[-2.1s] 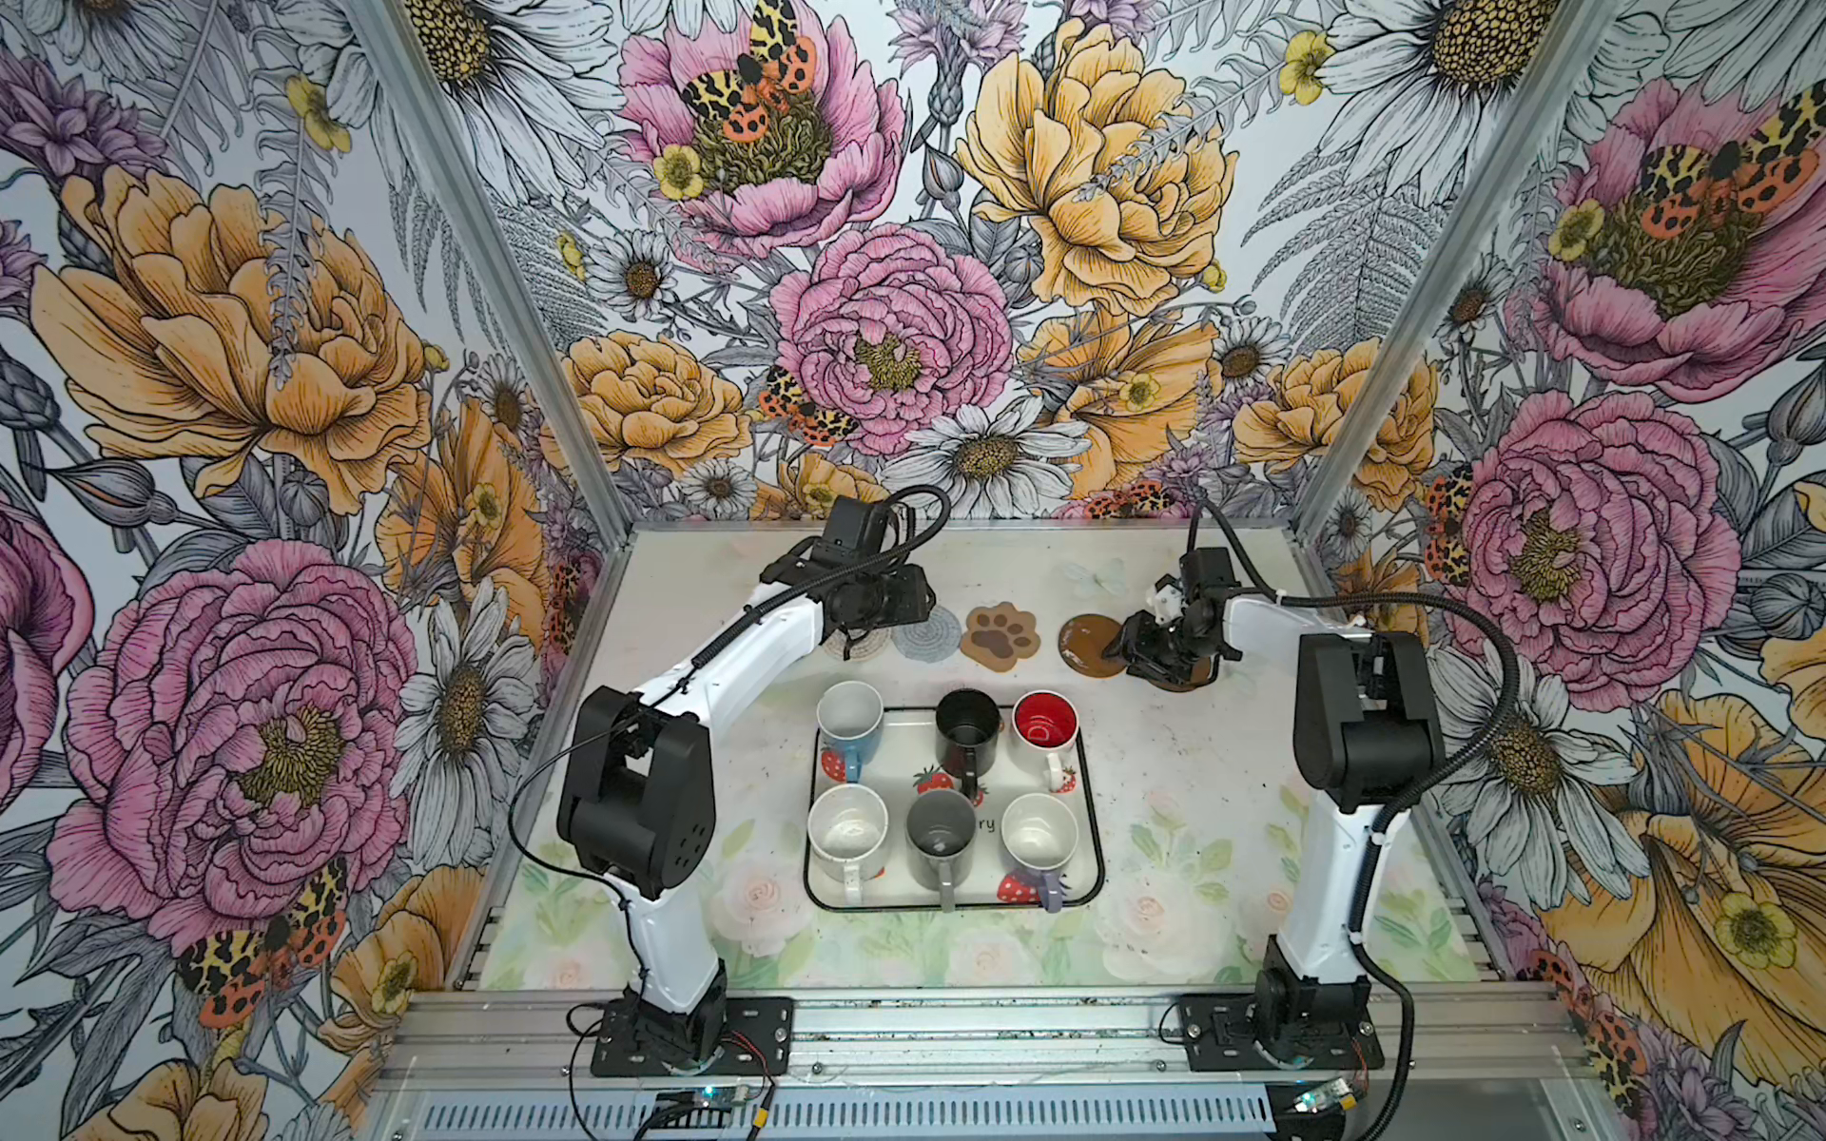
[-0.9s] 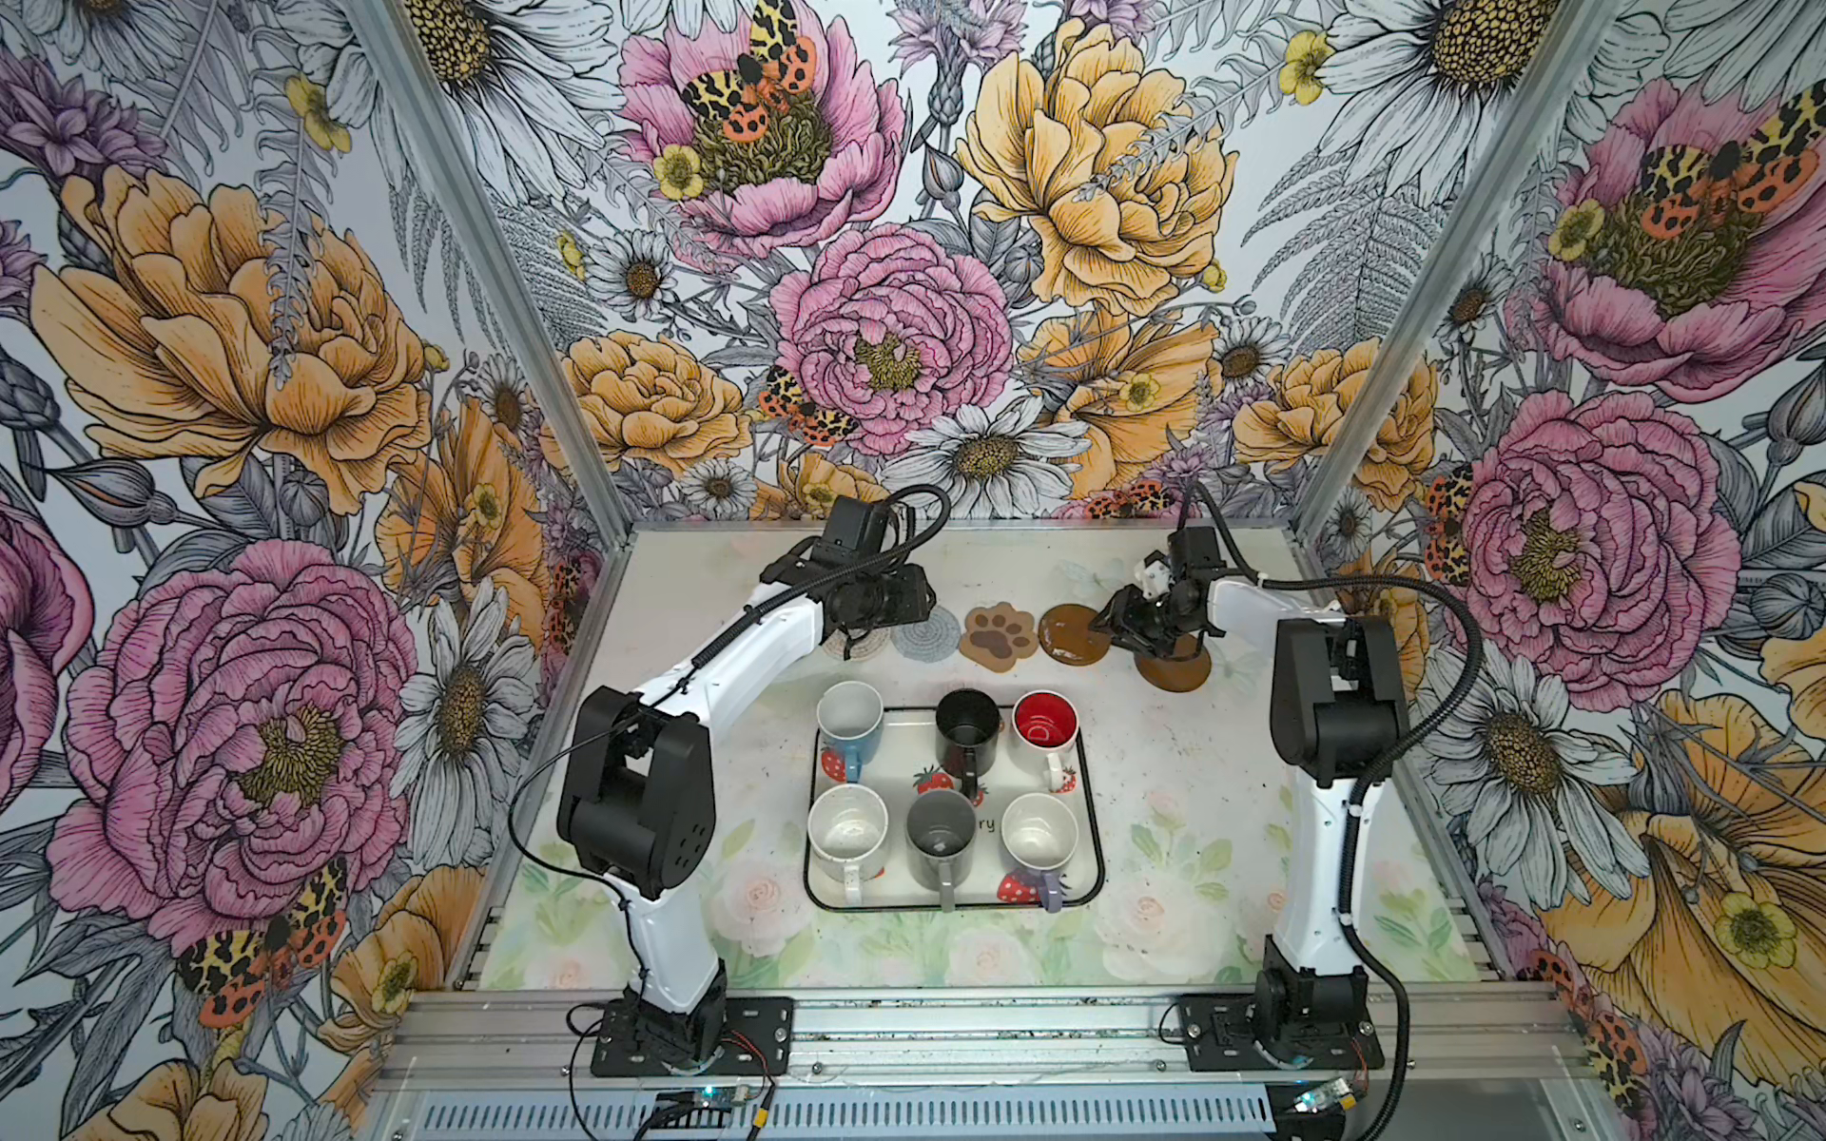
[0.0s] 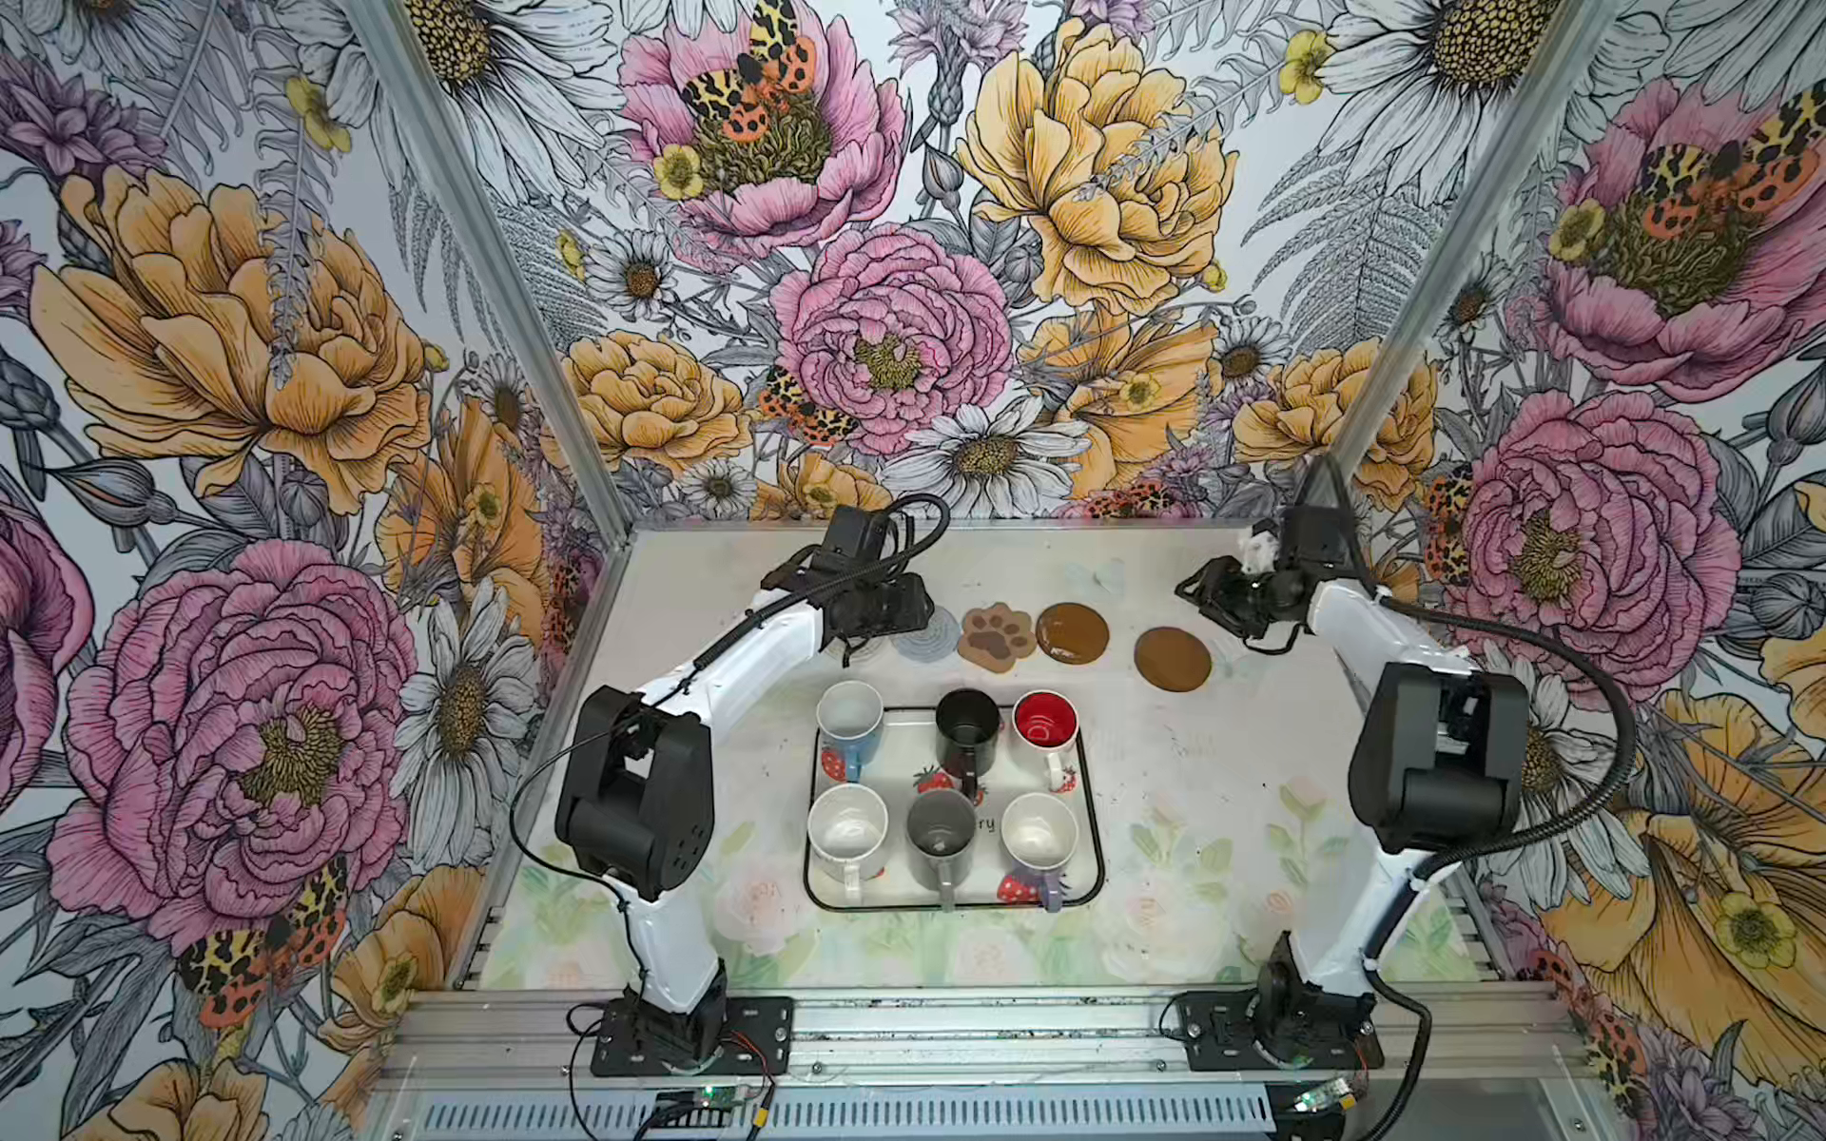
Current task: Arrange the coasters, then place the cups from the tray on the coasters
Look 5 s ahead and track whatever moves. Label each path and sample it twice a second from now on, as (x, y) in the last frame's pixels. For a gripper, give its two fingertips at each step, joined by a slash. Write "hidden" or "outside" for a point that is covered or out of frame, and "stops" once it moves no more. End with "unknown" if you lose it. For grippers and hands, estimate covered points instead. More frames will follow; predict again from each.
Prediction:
robot's right gripper: (1176, 591)/(1200, 610) (1216, 647)/(1239, 668) (1202, 653)/(1223, 673) (1176, 637)/(1195, 654) (1164, 633)/(1185, 651) (1174, 680)/(1200, 697) (1143, 694)/(1172, 703) (1141, 677)/(1171, 685) (1138, 668)/(1167, 677) (1177, 656)/(1207, 669) (1173, 644)/(1199, 659)

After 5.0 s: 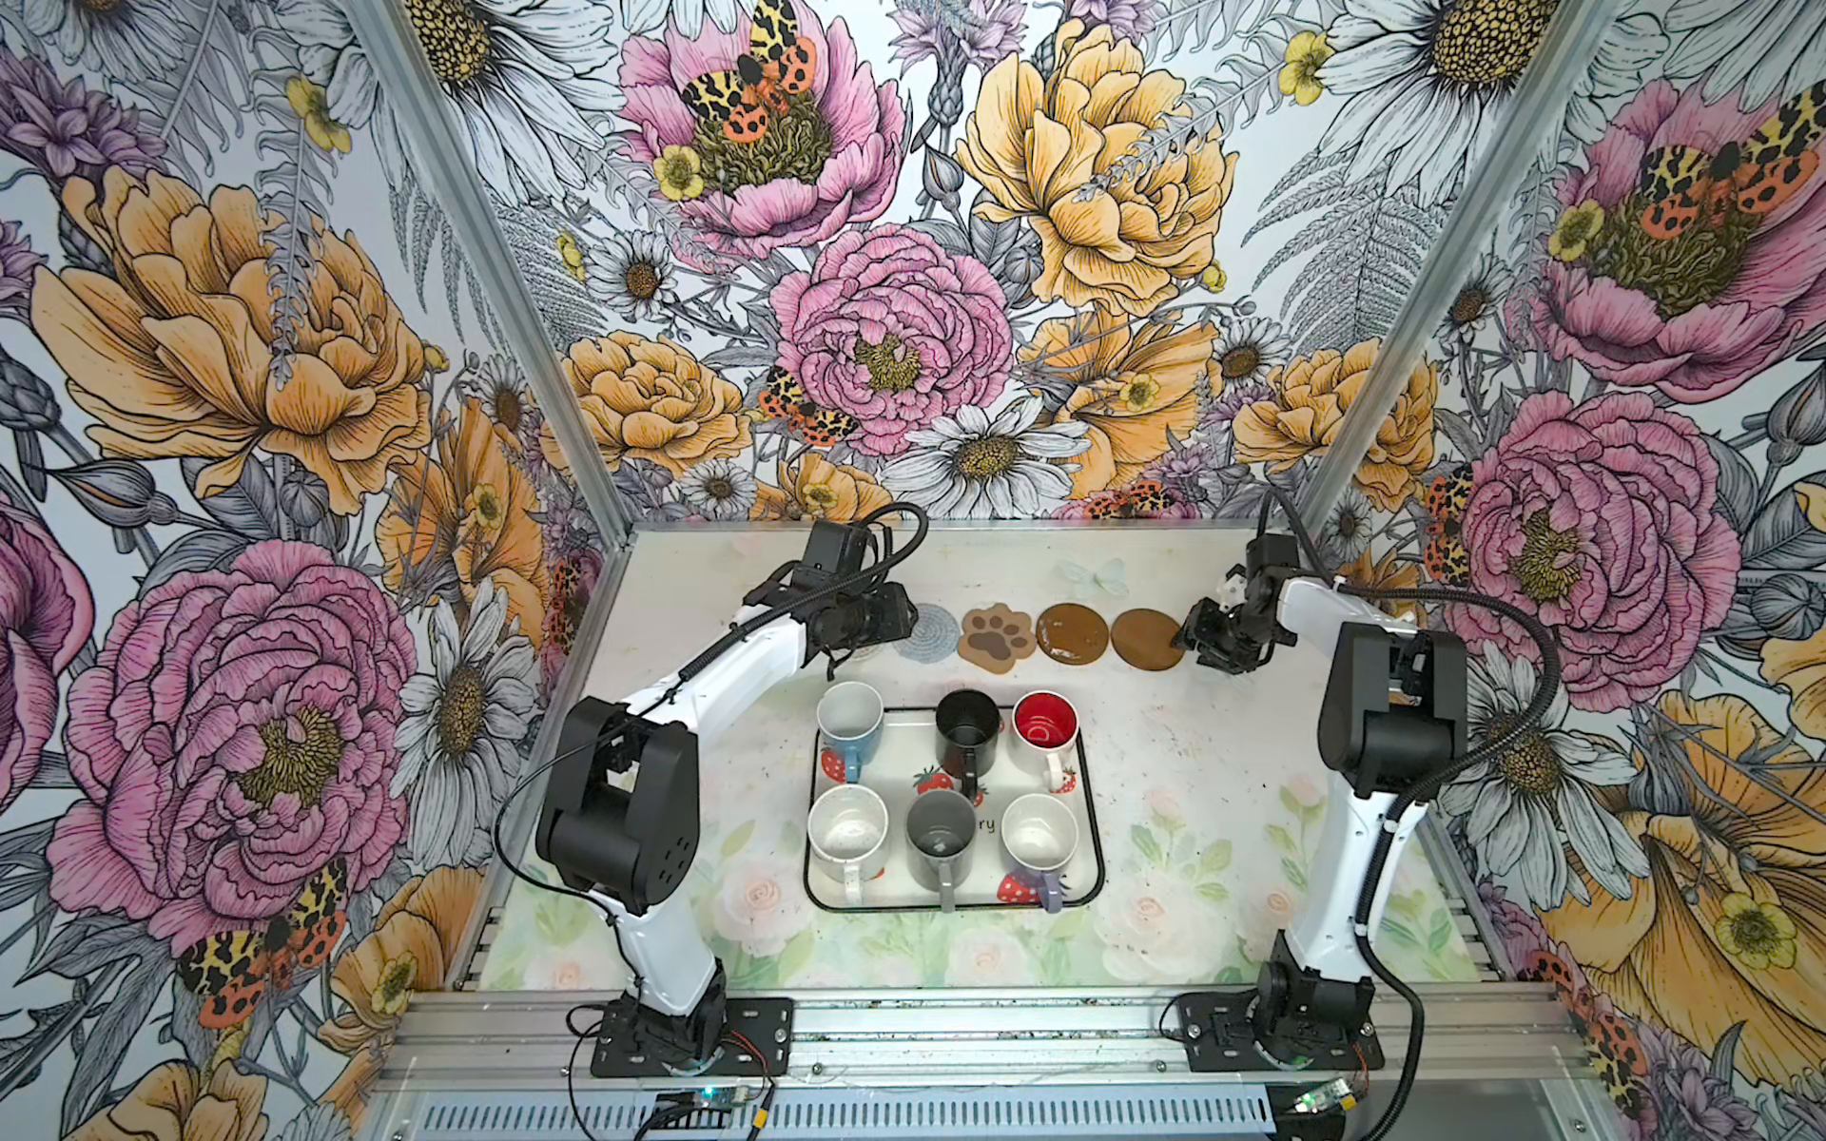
robot's left gripper: (888, 621)/(917, 615) (887, 621)/(917, 615) (887, 621)/(917, 615) (887, 621)/(917, 615) (882, 617)/(911, 611) (851, 586)/(883, 578) (802, 628)/(842, 620) (795, 628)/(838, 619) (793, 630)/(837, 621) (787, 634)/(835, 624) (780, 638)/(829, 627)
robot's right gripper: (1173, 644)/(1199, 659) (1171, 634)/(1196, 650) (1163, 629)/(1187, 644) (1159, 626)/(1182, 642) (1172, 619)/(1198, 635) (1163, 588)/(1193, 600) (1119, 638)/(1155, 641) (1075, 722)/(1111, 718) (1052, 761)/(1088, 755) (1037, 774)/(1076, 768) (1031, 772)/(1069, 767)

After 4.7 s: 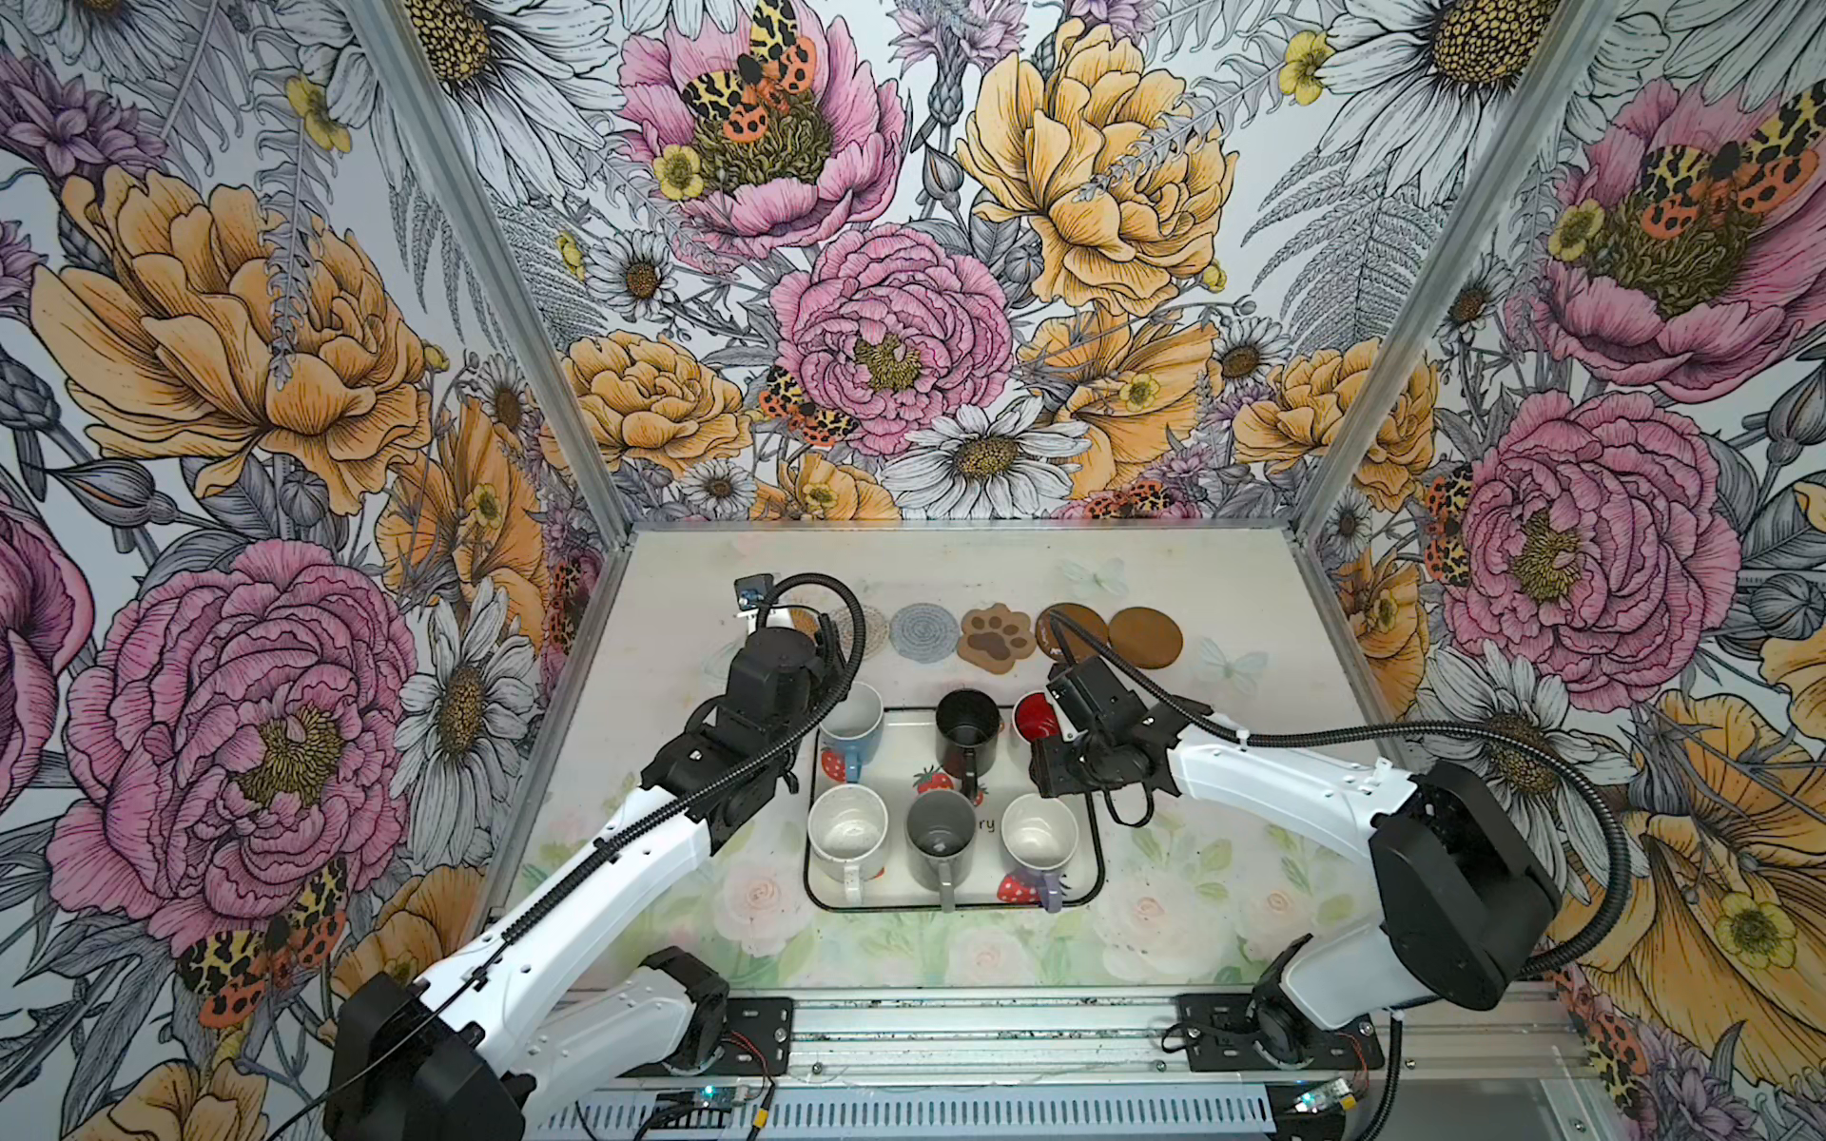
white mug with red interior: (1044, 733) (1044, 730) (1044, 727) (1050, 719) (1059, 690) (1101, 630) (1147, 599) stops
robot's left gripper: (785, 637)/(833, 627) (777, 640)/(826, 629) (775, 639)/(824, 628) (771, 637)/(820, 626) (761, 644)/(810, 631) (753, 643)/(802, 629) stops
robot's right gripper: (1032, 774)/(1074, 768) (1034, 770)/(1062, 766) (1045, 766)/(1055, 765) (1056, 757)/(1066, 755) (1063, 728)/(1073, 725) (1101, 670)/(1111, 669) (1136, 636)/(1147, 637) (1149, 623)/(1158, 624) (1150, 633)/(1159, 634) stops

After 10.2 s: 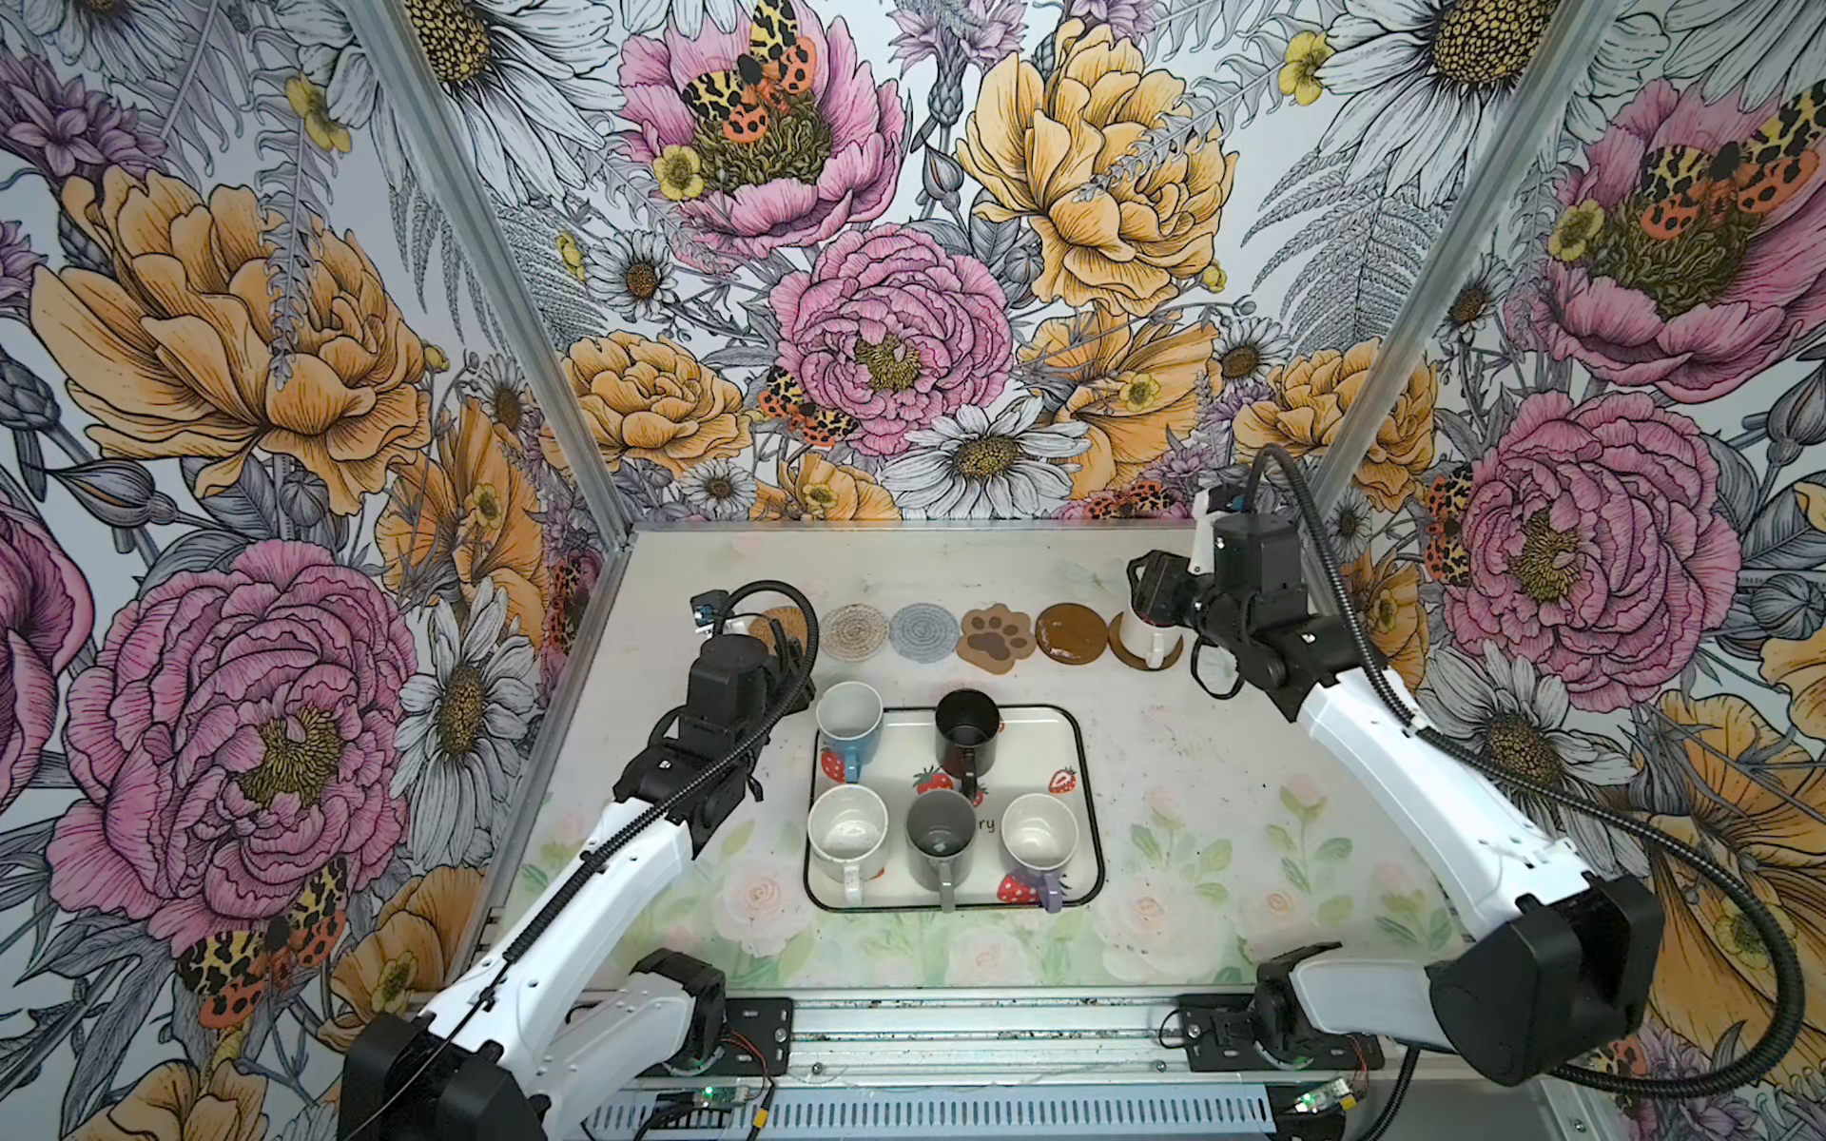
light blue mug: (850, 725) (850, 725) (850, 725) (850, 725) (850, 725) (850, 725) (850, 725) (848, 723) (840, 704) (821, 659) (788, 611)
robot's left gripper: (750, 659)/(798, 644) (810, 675)/(866, 669) (821, 737)/(881, 735) (813, 759)/(874, 758) (817, 757)/(872, 753) (828, 762)/(870, 759) (837, 763)/(864, 761) (843, 760)/(854, 759) (837, 745)/(848, 744) (818, 689)/(829, 687) (778, 639)/(789, 637)
robot's right gripper: (1132, 566)/(1174, 577) (1098, 563)/(1133, 578) (1101, 561)/(1138, 577) (1090, 572)/(1125, 587) (1087, 571)/(1123, 586) (1083, 574)/(1118, 589) (1082, 576)/(1117, 591) (1080, 578)/(1115, 593) (1080, 578)/(1115, 593) (1084, 577)/(1119, 592) (1095, 573)/(1129, 589)

